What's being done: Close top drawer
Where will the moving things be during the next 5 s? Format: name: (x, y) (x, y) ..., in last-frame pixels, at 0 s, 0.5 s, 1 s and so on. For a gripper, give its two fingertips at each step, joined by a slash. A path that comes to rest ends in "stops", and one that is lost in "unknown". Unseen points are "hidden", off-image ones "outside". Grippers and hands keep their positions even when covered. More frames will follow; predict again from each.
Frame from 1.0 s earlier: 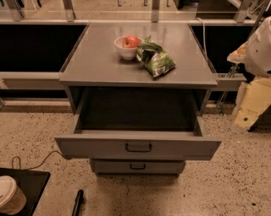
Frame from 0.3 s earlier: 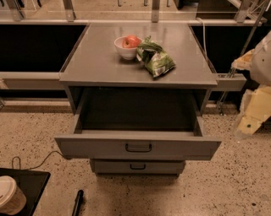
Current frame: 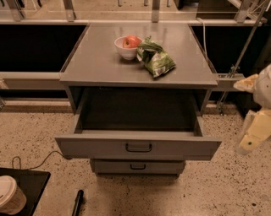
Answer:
grey drawer with black handle: (138, 121) (138, 121) (138, 121) (138, 121) (138, 121) (138, 121) (138, 121) (138, 121) (138, 121) (138, 119) (138, 111)
white robot gripper with yellow fingers: (234, 86)/(240, 152) (221, 113)/(229, 171) (203, 132)/(216, 182) (195, 136)/(213, 187) (192, 139)/(213, 193) (190, 143)/(213, 198) (196, 146)/(215, 197) (201, 146)/(217, 194) (200, 147)/(216, 194) (182, 152)/(195, 189) (166, 145)/(171, 176)

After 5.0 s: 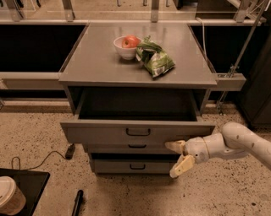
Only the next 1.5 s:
grey drawer with black handle: (138, 111) (138, 106) (138, 104) (138, 103)
white robot gripper with yellow fingers: (166, 145)/(171, 176) (170, 131)/(168, 165) (174, 121)/(168, 159) (176, 118)/(167, 155)

